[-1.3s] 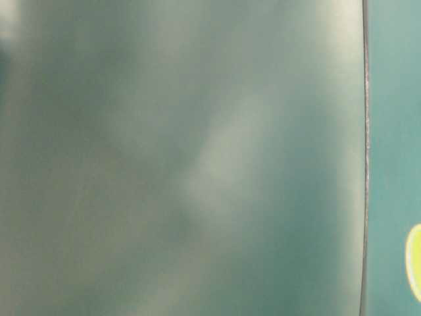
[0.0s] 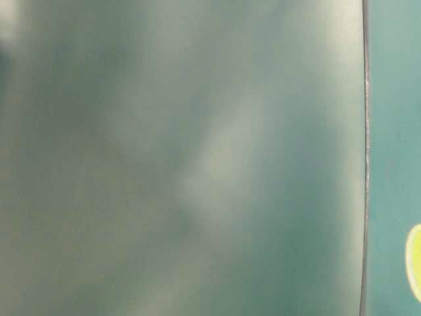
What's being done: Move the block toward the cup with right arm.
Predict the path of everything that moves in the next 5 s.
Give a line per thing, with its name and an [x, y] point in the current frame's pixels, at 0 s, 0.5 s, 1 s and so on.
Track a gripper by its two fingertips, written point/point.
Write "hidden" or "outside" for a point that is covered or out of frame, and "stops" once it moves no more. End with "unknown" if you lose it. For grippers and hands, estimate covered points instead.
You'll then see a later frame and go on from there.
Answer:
black robot gripper: outside [233, 24]/[219, 27] [331, 43]/[317, 54] [407, 55]/[400, 62] outside outside outside outside outside outside [420, 65]/[416, 68]

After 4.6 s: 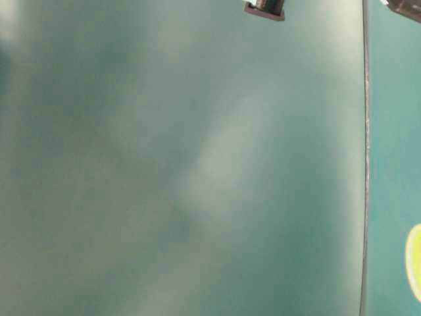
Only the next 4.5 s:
orange block: hidden [407, 66] [339, 79] [296, 106] [295, 180] [287, 233] [286, 269] [287, 276] stops
black robot gripper: outside [420, 65]/[416, 68] [345, 80]/[338, 86] [300, 106]/[294, 112] [300, 180]/[294, 185] [291, 237]/[285, 242] [290, 275]/[284, 280] [291, 282]/[285, 288] stops

